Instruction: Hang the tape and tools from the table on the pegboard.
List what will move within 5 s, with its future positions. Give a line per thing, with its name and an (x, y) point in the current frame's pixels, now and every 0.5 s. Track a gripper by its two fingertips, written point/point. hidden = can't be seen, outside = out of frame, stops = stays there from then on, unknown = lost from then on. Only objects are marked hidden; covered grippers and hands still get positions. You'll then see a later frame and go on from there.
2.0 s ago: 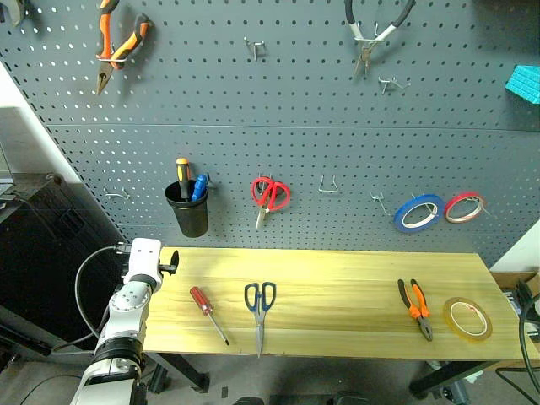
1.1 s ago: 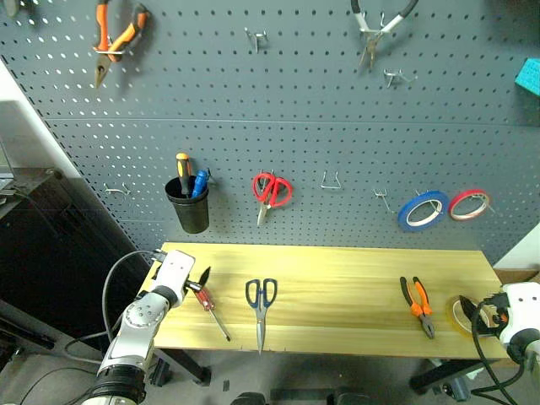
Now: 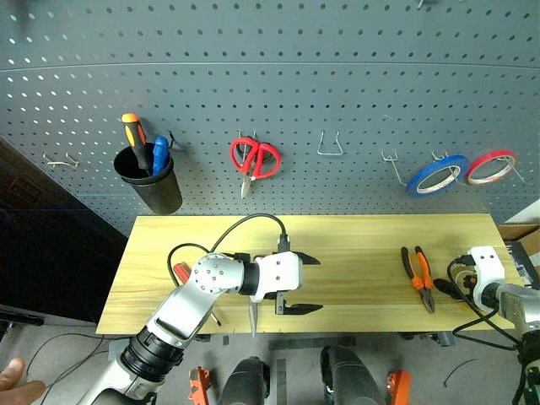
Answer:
yellow tape roll: (468, 286) (468, 286) (464, 272) (441, 226) (409, 176) (382, 174) (376, 171) (379, 172) stops
orange and black pliers: (418, 278) (418, 278) (418, 278) (416, 277) (418, 278) (419, 279) (415, 277) (423, 277) (421, 275) (365, 256) (347, 194)
left gripper: (321, 263)/(323, 306) (320, 267)/(324, 310) (319, 258)/(327, 299) (312, 226)/(330, 262) (312, 211)/(335, 247) (308, 208)/(330, 244) (317, 212)/(334, 250) (316, 215)/(333, 254) (316, 215)/(333, 254) (274, 222)/(297, 251) (272, 216)/(296, 244)
right gripper: (434, 281)/(468, 275) (442, 285)/(470, 276) (440, 280)/(452, 273) (408, 238)/(420, 234) (381, 199)/(399, 193) (379, 241)/(419, 227) (406, 285)/(440, 283) (412, 276)/(437, 276) (416, 279)/(431, 278) (360, 262)/(377, 259) (337, 201)/(361, 192)

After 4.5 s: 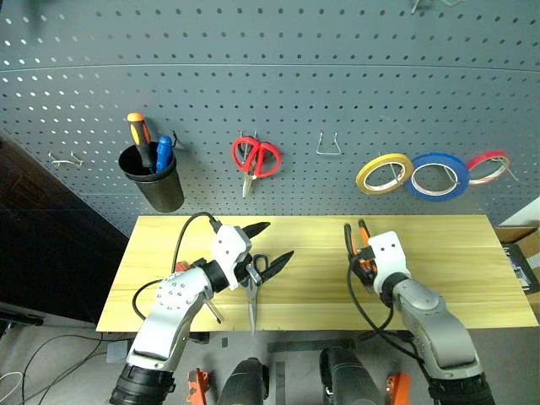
orange and black pliers: (361, 255) (346, 190) (331, 125) (327, 119) (329, 127) (331, 134) (333, 137) stops
blue-handled scissors: (252, 287) (251, 287) (250, 287) (250, 287) (250, 287) (250, 287) (251, 287) (253, 283) (258, 269) (262, 246) (251, 186)
left gripper: (271, 223)/(294, 251) (272, 216)/(297, 243) (273, 209)/(299, 236) (267, 218)/(295, 243) (250, 251)/(281, 269) (233, 284)/(266, 295) (235, 295)/(263, 299) (245, 290)/(257, 291) (249, 278)/(257, 280) (251, 256)/(257, 259) (242, 200)/(247, 204)
right gripper: (356, 261)/(373, 257) (336, 197)/(361, 187) (315, 133)/(348, 117) (308, 147)/(340, 132) (301, 204)/(329, 182) (294, 261)/(317, 232) (294, 288)/(314, 256) (298, 291)/(319, 259) (307, 284)/(330, 252) (316, 274)/(339, 242) (318, 247)/(346, 212)

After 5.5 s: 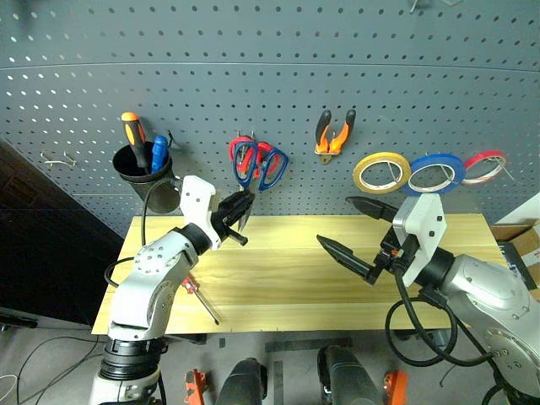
yellow tape roll: (381, 172) (381, 172) (388, 175) (386, 174) (384, 174) (390, 176) (388, 179) (386, 185) (386, 188) (385, 191) (386, 198)
orange and black pliers: (332, 137) (332, 137) (341, 138) (339, 138) (337, 138) (344, 139) (343, 143) (342, 148) (343, 152) (341, 154) (342, 162)
blue-handled scissors: (256, 177) (251, 175) (259, 176) (260, 176) (258, 177) (262, 177) (264, 180) (266, 183) (267, 186) (267, 186) (272, 191)
red-handled screwdriver: (192, 288) (192, 288) (196, 286) (196, 286) (182, 278) (210, 256) (200, 120) (160, 85) (150, 74) (149, 125) (170, 148)
left gripper: (250, 191)/(255, 195) (208, 239)/(243, 247) (170, 269)/(202, 269) (182, 274)/(198, 273) (176, 262)/(188, 261) (213, 241)/(224, 246) (192, 106)/(213, 113) (148, 73)/(173, 75) (137, 61)/(162, 63) (138, 113)/(159, 115) (169, 167)/(196, 171)
right gripper: (316, 235)/(345, 199) (308, 251)/(334, 215) (291, 264)/(313, 232) (277, 282)/(294, 242) (277, 278)/(293, 236) (278, 261)/(295, 218) (294, 247)/(310, 202) (300, 219)/(317, 173) (301, 216)/(317, 170) (287, 216)/(302, 168) (318, 227)/(343, 195)

